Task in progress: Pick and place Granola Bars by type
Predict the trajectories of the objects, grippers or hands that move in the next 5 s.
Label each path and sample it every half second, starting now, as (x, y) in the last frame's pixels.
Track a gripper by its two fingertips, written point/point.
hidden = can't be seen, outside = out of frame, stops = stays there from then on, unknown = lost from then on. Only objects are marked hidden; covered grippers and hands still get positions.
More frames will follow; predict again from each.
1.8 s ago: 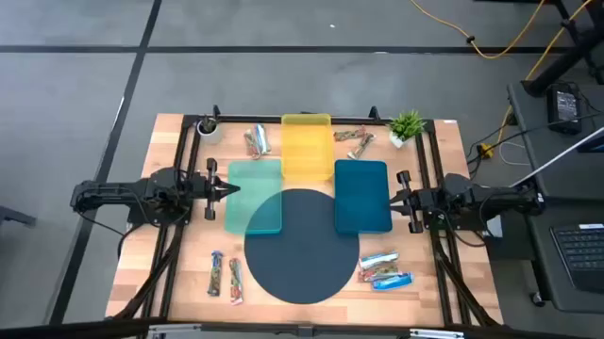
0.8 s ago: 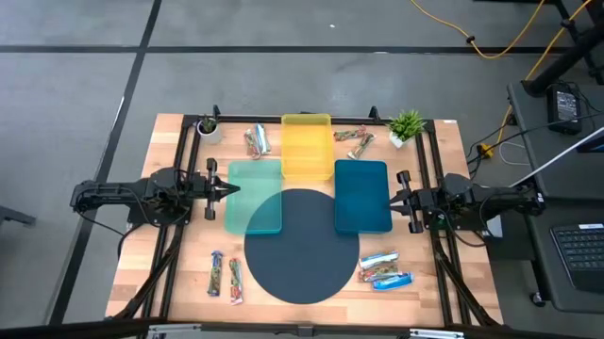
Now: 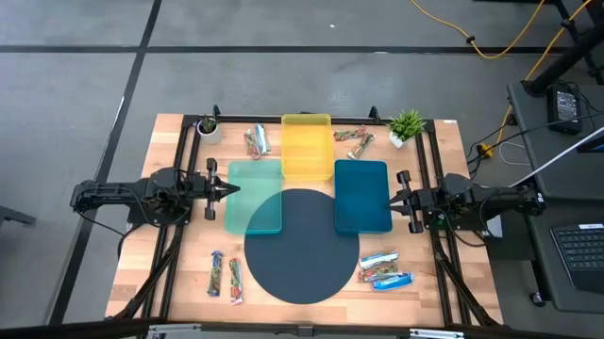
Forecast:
robot's left gripper: (241, 189)/(241, 189) (241, 189)/(241, 189) (241, 189)/(241, 189) (241, 189)/(241, 189) (241, 184)/(241, 184) (232, 167)/(232, 168) (226, 152)/(226, 152) (221, 146)/(221, 146) (221, 124)/(221, 124) (231, 102)/(238, 108) (234, 105)/(247, 111)
robot's right gripper: (382, 208)/(382, 206) (382, 208)/(382, 206) (382, 208)/(382, 206) (382, 208)/(382, 206) (380, 200)/(380, 198) (384, 196)/(384, 194) (387, 186)/(386, 184) (387, 180)/(386, 179) (384, 165)/(384, 164) (379, 155)/(380, 153) (379, 155)/(380, 153)

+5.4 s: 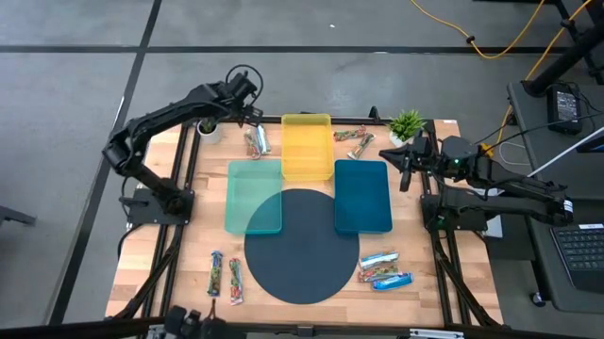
red-green granola bar: (251, 144) (251, 144) (251, 144) (251, 144) (251, 144) (252, 141) (252, 127) (251, 113) (260, 130) hidden hidden
robot's left gripper: (234, 110)/(246, 114) (241, 126)/(252, 130) (245, 136)/(256, 139) (244, 141)/(255, 144) (249, 146)/(259, 148) (251, 146)/(255, 147) (251, 137)/(251, 137) (252, 111)/(252, 111) (264, 129)/(265, 129) (249, 160)/(249, 160) (245, 182)/(245, 183)

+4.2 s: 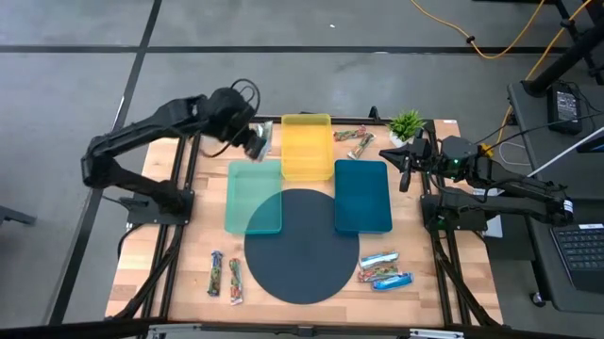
red-green granola bar: (265, 139) hidden hidden hidden (258, 204) stops
robot's left gripper: (263, 144)/(264, 144) (247, 167)/(247, 168) (244, 189)/(244, 190) (249, 191)/(249, 192) (264, 201)/(264, 202) (263, 204)/(263, 205) (261, 202)/(263, 204) (254, 194)/(259, 200) (247, 193)/(253, 198) (234, 225)/(240, 231) (217, 251)/(224, 255)

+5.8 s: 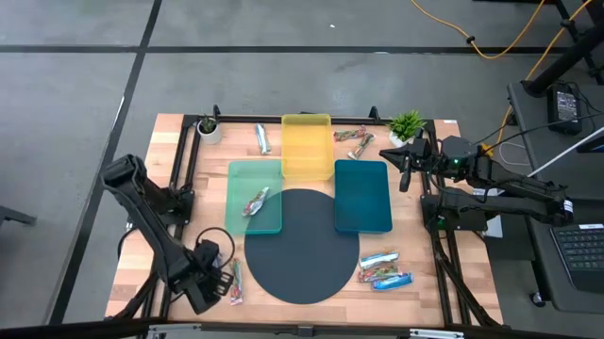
purple-ended granola bar: (215, 273) (215, 273) hidden (215, 273) (215, 273) hidden (223, 192) (249, 167) (282, 138) (299, 117) (306, 112)
robot's left gripper: (205, 273)/(212, 276) (204, 272)/(218, 278) (208, 276)/(223, 283) (212, 279)/(224, 285) (213, 279)/(217, 280) (213, 230)/(214, 230) (225, 198)/(226, 199) (250, 175)/(251, 176) (280, 134)/(281, 135) (299, 124)/(299, 125) (302, 128)/(303, 129)

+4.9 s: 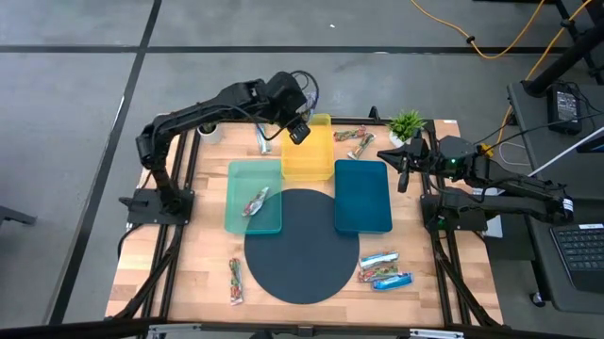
purple-ended granola bar: (306, 112) hidden hidden hidden (305, 155) stops
robot's left gripper: (303, 123)/(304, 123) (303, 142)/(303, 143) (302, 146)/(302, 146) (302, 155)/(303, 156) (300, 157)/(303, 160) (300, 149)/(303, 152) (299, 143)/(302, 147) (290, 166)/(293, 170) (269, 207)/(271, 212) (254, 247)/(257, 252) (244, 275)/(250, 278)

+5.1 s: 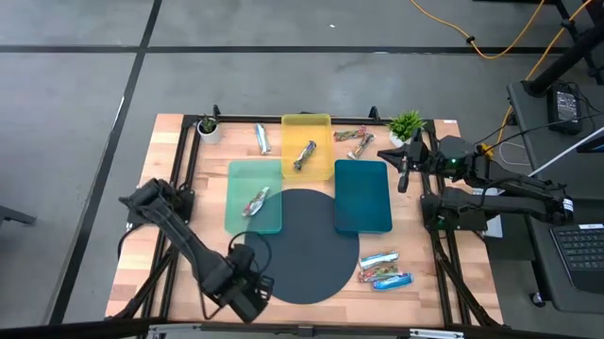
red-green granola bar: hidden (236, 281) (236, 281) (236, 281) (235, 281) (235, 270) (234, 245) (233, 219) (238, 196) (247, 173) (250, 161)
robot's left gripper: (241, 278)/(250, 280) (236, 288)/(252, 292) (229, 299)/(245, 302) (230, 295)/(245, 298) (236, 293)/(241, 294) (230, 282)/(232, 283) (231, 246)/(233, 247) (235, 226)/(237, 227) (243, 209)/(245, 210) (248, 191)/(250, 192) (249, 179)/(250, 180)

